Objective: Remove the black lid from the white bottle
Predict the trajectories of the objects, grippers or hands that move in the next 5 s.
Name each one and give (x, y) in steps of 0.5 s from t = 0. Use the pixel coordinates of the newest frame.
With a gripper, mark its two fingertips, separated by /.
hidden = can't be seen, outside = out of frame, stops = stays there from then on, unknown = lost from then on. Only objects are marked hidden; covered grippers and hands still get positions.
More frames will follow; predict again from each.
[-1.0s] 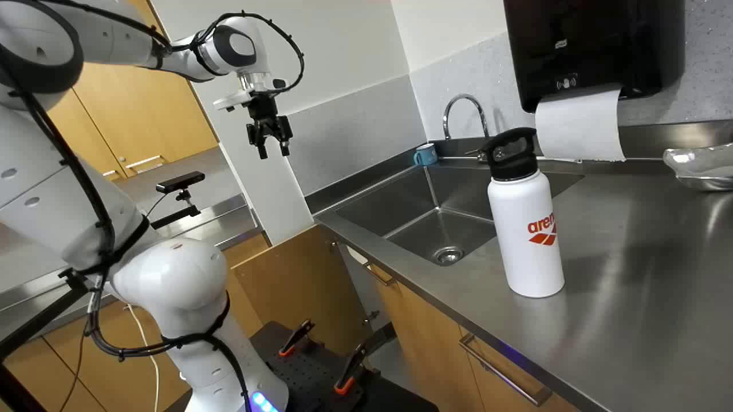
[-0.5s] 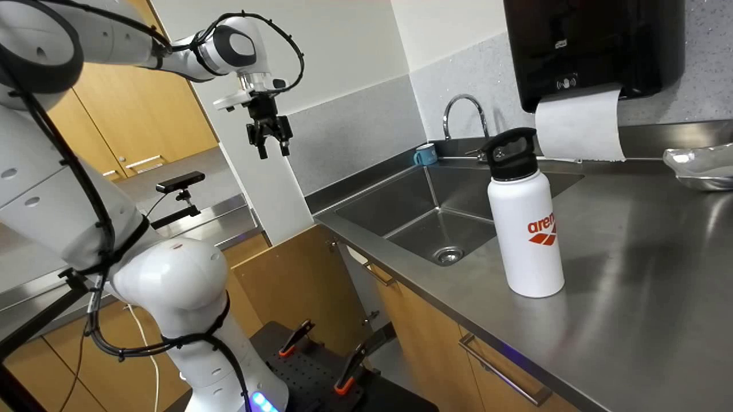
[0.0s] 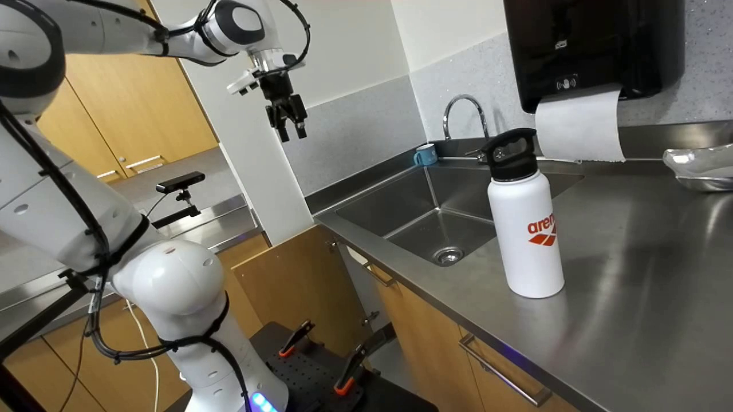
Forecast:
black bottle lid with handle: (507, 153) (507, 153) (507, 153) (507, 153) (507, 153) (507, 153) (507, 153) (507, 153) (507, 153) (507, 152) (510, 138)
gripper: (303, 137)/(287, 141) (343, 104)/(332, 107) (389, 82)/(385, 85) (420, 77)/(416, 85) (429, 79)/(422, 87) (474, 95)/(453, 96) (500, 108)/(476, 107) (507, 129)/(483, 126) (509, 141)/(488, 138) (504, 147)/(497, 146) (507, 136)/(501, 135)

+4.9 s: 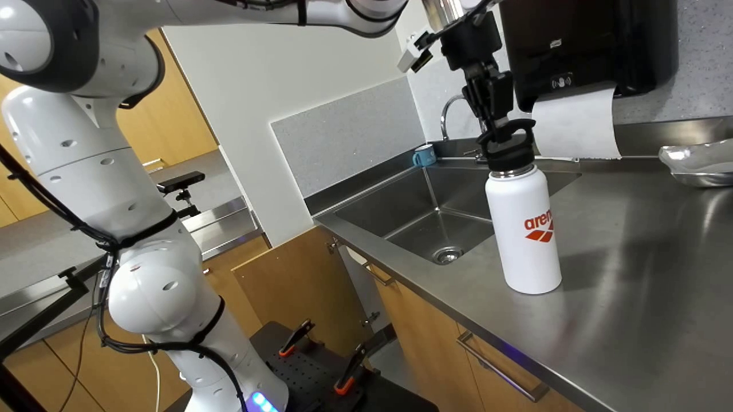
black bottle lid with handle: (507, 145) (516, 117) (566, 97) (604, 139) (632, 215) (643, 280) (644, 333) (645, 345) stops
gripper: (505, 141)/(500, 141) (513, 114)/(507, 114) (557, 82)/(553, 82) (599, 130)/(597, 126) (627, 203)/(626, 196) (634, 286)/(638, 278) (629, 326)/(639, 319) (616, 331)/(638, 321) (615, 274)/(669, 246) (584, 132)/(640, 91) (551, 64)/(594, 25)

